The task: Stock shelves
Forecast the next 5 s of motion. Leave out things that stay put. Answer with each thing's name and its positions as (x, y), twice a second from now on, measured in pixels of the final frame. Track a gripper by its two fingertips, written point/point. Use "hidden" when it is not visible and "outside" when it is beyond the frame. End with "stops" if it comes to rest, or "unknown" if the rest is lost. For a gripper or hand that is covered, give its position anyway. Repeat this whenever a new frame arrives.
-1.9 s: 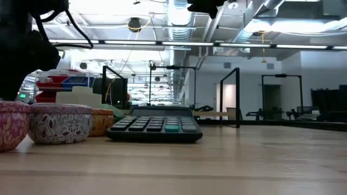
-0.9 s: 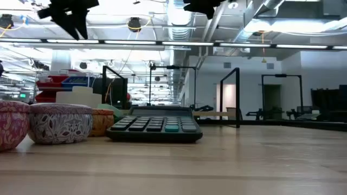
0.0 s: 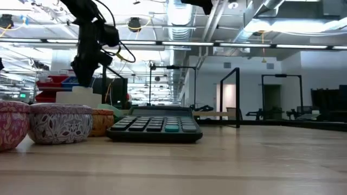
white cylindrical container with yellow feet: (79, 106) (79, 106) (79, 84) (109, 48) (146, 48) (149, 78) (142, 92) stops
left gripper: (82, 87)/(87, 88) (83, 92)/(86, 92) (82, 72)/(86, 72) (109, 36)/(112, 35) (144, 35)/(148, 35) (150, 65)/(154, 65) (145, 80)/(149, 80) (146, 75)/(151, 74) (153, 56)/(158, 53) (152, 17)/(158, 14) (141, 16)/(147, 10)
right gripper: (181, 2)/(182, 0) (182, 3)/(182, 0) (182, 4)/(183, 0) outside outside (205, 1)/(207, 0) (205, 2)/(208, 0) (205, 1)/(208, 0) (205, 0)/(208, 0) outside outside

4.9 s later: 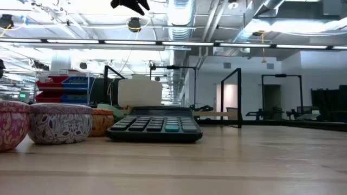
white cylindrical container with yellow feet: (140, 92) (140, 92) (140, 92) (140, 92) (141, 89) (151, 90) (157, 71) (176, 39) (245, 38) (317, 73) hidden
left gripper: (144, 15)/(149, 10) (129, 17)/(134, 11) (114, 20)/(119, 13) (102, 22)/(107, 14) (102, 22)/(107, 14) (102, 22)/(107, 15) stops
right gripper: outside outside outside (144, 81)/(143, 78) (144, 90)/(143, 87) (147, 92)/(147, 88) (151, 64)/(151, 60) (171, 24)/(171, 19) (231, 18)/(228, 12) outside outside

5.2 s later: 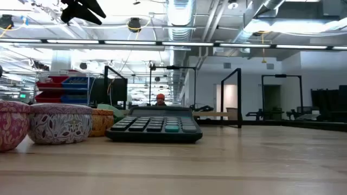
mint green stapler: (110, 116) (110, 116) (110, 116) (110, 116) (110, 116) (110, 116) (110, 116) (110, 116) (110, 116) (108, 116) (94, 92)
left gripper: (101, 24)/(106, 17) (101, 24)/(106, 17) (101, 25)/(105, 18) (100, 25)/(105, 18) (104, 30)/(109, 22) (105, 50)/(113, 44) (96, 81)/(108, 80) (91, 104)/(108, 106) (95, 115)/(113, 119) (96, 115)/(107, 117) (80, 87)/(93, 90)
right gripper: outside outside outside outside outside (203, 19)/(195, 7) (202, 16)/(200, 11) (205, 15)/(207, 13) (214, 15)/(215, 13) stops

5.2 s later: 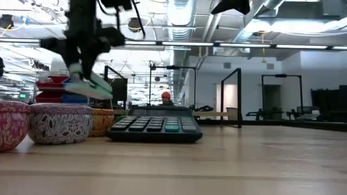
mint green stapler: (88, 83) (26, 79) hidden hidden hidden hidden hidden hidden hidden hidden hidden
right gripper: (211, 14)/(213, 12) (205, 13)/(202, 3) (204, 15)/(198, 1) stops

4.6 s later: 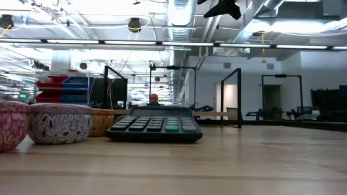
left gripper: outside outside outside outside outside outside outside outside (112, 93)/(138, 89) (110, 105)/(139, 101) (110, 116)/(140, 113)
right gripper: (204, 16)/(197, 3) (204, 16)/(197, 2) (204, 16)/(197, 2) (204, 16)/(197, 2) (203, 15)/(197, 3) (205, 17)/(199, 5) (210, 21)/(205, 8) (217, 24)/(212, 10) (223, 28)/(219, 14) (228, 31)/(227, 20) (231, 34)/(231, 23)

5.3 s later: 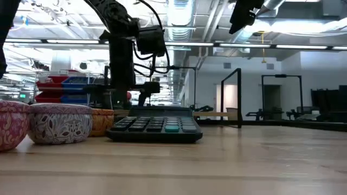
black computer mouse: (126, 122) (126, 122) (120, 104) (145, 70) (213, 40) (271, 69) (297, 110) (297, 124) (297, 135) stops
left gripper: (110, 121)/(140, 119) (112, 126)/(139, 125) (106, 108)/(135, 105) (130, 76)/(159, 67) (199, 52)/(231, 33) (251, 87)/(296, 65) (264, 120)/(326, 104) (257, 119)/(322, 108) (252, 118)/(320, 111) outside outside
right gripper: (230, 34)/(230, 23) (230, 34)/(229, 22) (238, 21)/(238, 9) (248, 10)/(249, 1) (256, 4)/(258, 0) outside (275, 11)/(273, 1) (268, 8)/(268, 1) (262, 6)/(264, 0) outside outside

